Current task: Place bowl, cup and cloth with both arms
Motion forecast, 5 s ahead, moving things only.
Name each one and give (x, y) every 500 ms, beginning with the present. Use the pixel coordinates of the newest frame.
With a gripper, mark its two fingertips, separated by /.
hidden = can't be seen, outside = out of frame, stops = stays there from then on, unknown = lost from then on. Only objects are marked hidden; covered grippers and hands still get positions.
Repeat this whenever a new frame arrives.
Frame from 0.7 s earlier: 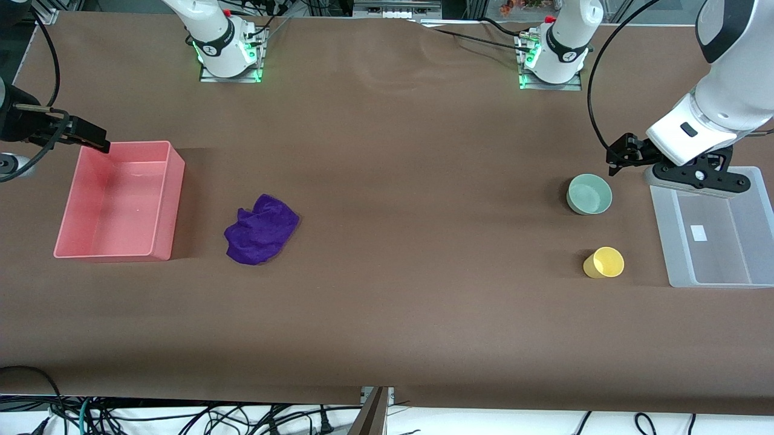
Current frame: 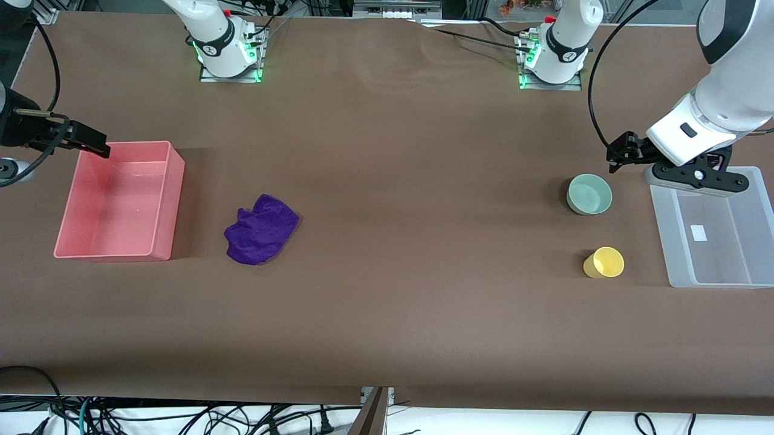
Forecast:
purple cloth: (261, 230) (261, 230) (261, 230) (261, 230) (261, 230) (261, 230) (254, 227) (196, 209) (138, 190) (120, 185) (126, 191)
green bowl: (589, 195) (589, 195) (589, 195) (588, 194) (589, 193) (614, 190) (687, 189) (697, 206) (707, 222) (708, 224) hidden
robot's left gripper: (613, 169)/(661, 178) (610, 168)/(655, 175) (630, 190)/(668, 202) (600, 195)/(627, 213) (593, 200)/(600, 206) (625, 205)/(626, 206) (710, 207)/(711, 208) (732, 234)/(733, 235) (724, 231)/(739, 249) (680, 227)/(713, 250) (609, 255)/(637, 260)
robot's right gripper: (55, 149)/(105, 153) (54, 150)/(105, 153) (58, 153)/(108, 156) (148, 201)/(192, 197) (215, 233)/(251, 228) (227, 233)/(260, 229) (241, 238)/(266, 235) (244, 236)/(247, 236) (128, 196)/(131, 195) (92, 186)/(95, 185) (89, 196)/(108, 189)

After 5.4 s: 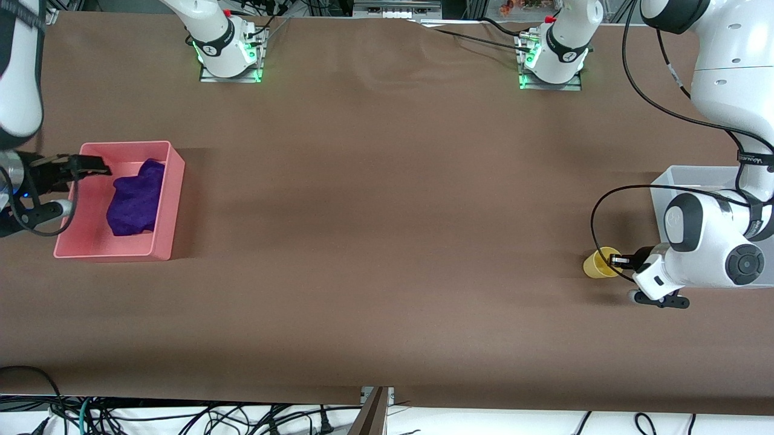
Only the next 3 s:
yellow cup: (603, 262) (631, 242) (716, 218) stops
robot's left gripper: (609, 261)/(619, 262) (646, 245)/(647, 245) (738, 221)/(739, 221) (736, 219)/(740, 221) (736, 218)/(763, 236) (674, 205)/(714, 225) (608, 195)/(653, 204)
robot's right gripper: (69, 186)/(108, 172) (86, 160)/(134, 153) (40, 139)/(95, 136) (55, 142)/(108, 137) stops

